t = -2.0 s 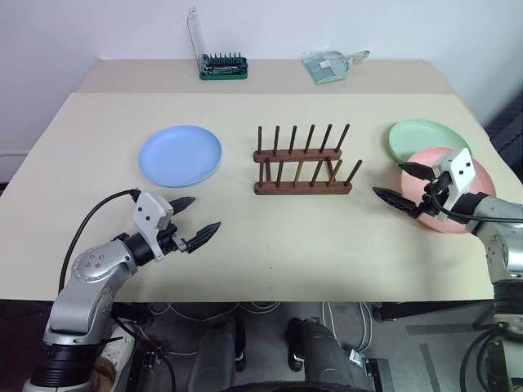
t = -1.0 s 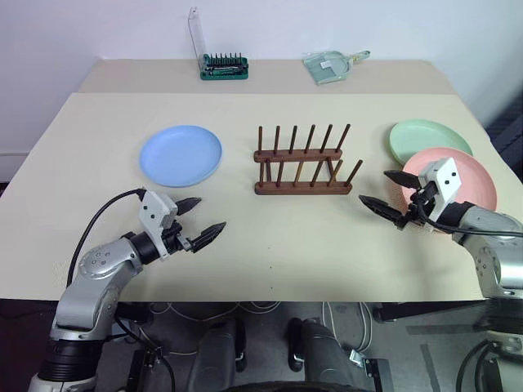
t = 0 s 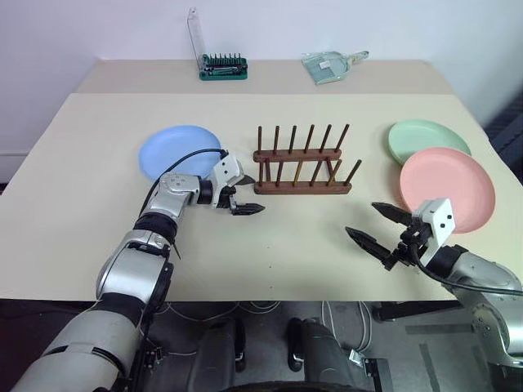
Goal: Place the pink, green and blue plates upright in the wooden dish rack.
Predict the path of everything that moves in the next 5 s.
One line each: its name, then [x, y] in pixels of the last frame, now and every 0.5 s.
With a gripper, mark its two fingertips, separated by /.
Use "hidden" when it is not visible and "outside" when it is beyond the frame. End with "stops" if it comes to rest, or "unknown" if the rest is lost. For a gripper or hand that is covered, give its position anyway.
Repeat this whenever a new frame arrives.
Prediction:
wooden dish rack: [303, 166] [305, 171] [312, 196] [318, 203] [319, 203] [321, 199] [318, 191] [315, 179] [315, 171] stops
left gripper: [257, 180]/[266, 207] [261, 191]/[266, 203] [262, 213]/[266, 225] [270, 216]/[273, 236] [254, 229]/[258, 245] [262, 235]/[266, 244] [272, 221]/[277, 230] [267, 205]/[273, 213] [262, 195]/[268, 201] [267, 197]/[273, 203] [279, 200]/[284, 207]
right gripper: [345, 227]/[371, 203] [341, 233]/[366, 208] [343, 250]/[365, 223] [348, 253]/[370, 226] [365, 250]/[373, 239] [361, 242]/[364, 237] [354, 227]/[356, 223] [348, 211]/[350, 208] [341, 200]/[344, 197] [339, 201]/[341, 198] [340, 207]/[342, 204]

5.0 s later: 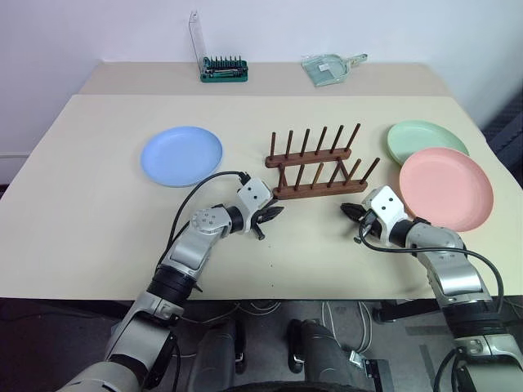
pink plate: [446, 189] [446, 189] [449, 190] [449, 190] [450, 190] [449, 189] [449, 190] [441, 166] [427, 68] [401, 82] [375, 96]
left gripper: [279, 200]/[284, 207] [269, 194]/[275, 200] [271, 203]/[277, 211] [281, 192]/[287, 198] [272, 199]/[278, 207] [284, 211]/[288, 221] [288, 212]/[292, 222] [291, 211]/[294, 221] [285, 203]/[289, 214] [279, 200]/[284, 210] [274, 197]/[279, 207]
right gripper: [340, 207]/[342, 204] [340, 207]/[342, 204] [340, 207]/[342, 204] [338, 208]/[341, 205] [370, 204]/[388, 185] [394, 218]/[427, 198] [410, 211]/[418, 205] [410, 188]/[419, 183] [405, 98]/[424, 92] [392, 99]/[411, 95] [379, 100]/[398, 98]

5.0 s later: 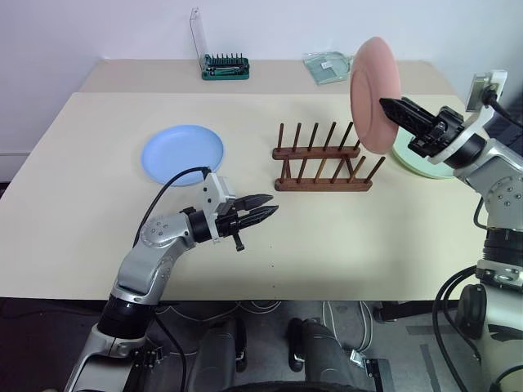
pink plate: [375, 96] [382, 103] [378, 134] [374, 132] stops
green plate: [433, 149] [433, 149] [433, 149] [428, 146] [422, 144] [438, 147] [454, 151] [460, 129] [462, 43] [374, 9] [338, 52]
left gripper: [274, 197]/[279, 207] [274, 198]/[279, 207] [272, 202]/[277, 212] [272, 201]/[277, 211] [273, 201]/[278, 211] [272, 201]/[277, 211] [271, 201]/[277, 211] [272, 201]/[278, 211] [273, 203]/[278, 212] [272, 202]/[277, 211] [262, 197]/[267, 206]
right gripper: [379, 100]/[398, 98] [389, 98]/[406, 99] [387, 110]/[403, 111] [393, 135]/[413, 129] [398, 173]/[422, 154] [407, 175]/[423, 160] [416, 177]/[425, 168] [430, 160]/[438, 155] [431, 87]/[438, 81] [369, 49]/[381, 37] [341, 73]/[352, 66]

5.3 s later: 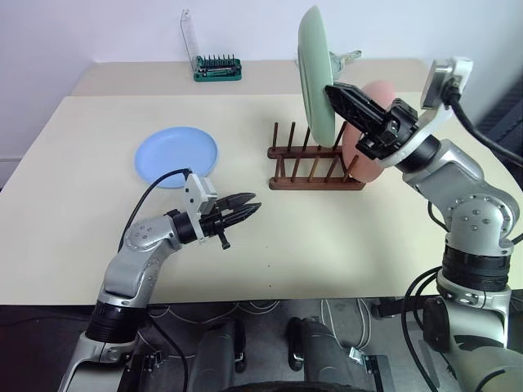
pink plate: [371, 131] [371, 131] [371, 131] [372, 131] [373, 131] [373, 131] [379, 133] [380, 133] [382, 133] [377, 132] [376, 132]
green plate: [316, 78] [321, 94] [328, 106] [332, 122] [333, 130] stops
blue plate: [177, 158] [177, 158] [177, 158] [177, 158] [177, 158] [176, 157] [179, 154] [177, 158] [172, 130] [242, 59] [246, 58]
left gripper: [257, 194]/[261, 203] [254, 193]/[259, 202] [254, 192]/[260, 202] [255, 192]/[261, 202] [255, 192]/[261, 202] [204, 163]/[190, 179] [148, 153]/[137, 165] [140, 157]/[135, 164] [131, 119]/[127, 124] [186, 32]/[181, 36] [167, 20]/[144, 26]
right gripper: [324, 87]/[334, 82] [327, 97]/[335, 93] [332, 103]/[342, 102] [331, 104]/[348, 106] [335, 107]/[359, 103] [325, 121]/[351, 85] [289, 161]/[305, 104] [276, 184]/[288, 130] [277, 174]/[294, 122] [255, 138]/[268, 77] [252, 136]/[260, 96]

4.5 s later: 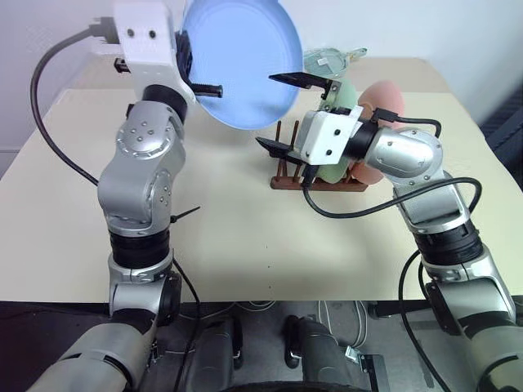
blue plate: [242, 59] [246, 58] [251, 57] [251, 57] [259, 63] [271, 79] [278, 96] [285, 118] [288, 128] [294, 129] [297, 130]
left gripper: [186, 32]/[181, 36] [167, 20]/[144, 26] [149, 7]/[108, 16] [118, 23]/[70, 30] [180, 138]/[185, 159] [212, 188]/[238, 214] [215, 188]/[241, 214] [215, 188]/[242, 214] [214, 187]/[241, 213] [205, 184]/[233, 209] [189, 183]/[217, 205]
right gripper: [255, 138]/[268, 77] [252, 136]/[260, 96] [249, 133]/[252, 114] [245, 122]/[246, 117] [253, 85]/[264, 81] [265, 71]/[278, 70] [273, 78]/[285, 78] [273, 80]/[284, 79] [276, 79]/[288, 77] [345, 76]/[371, 60] [400, 125]/[430, 101]

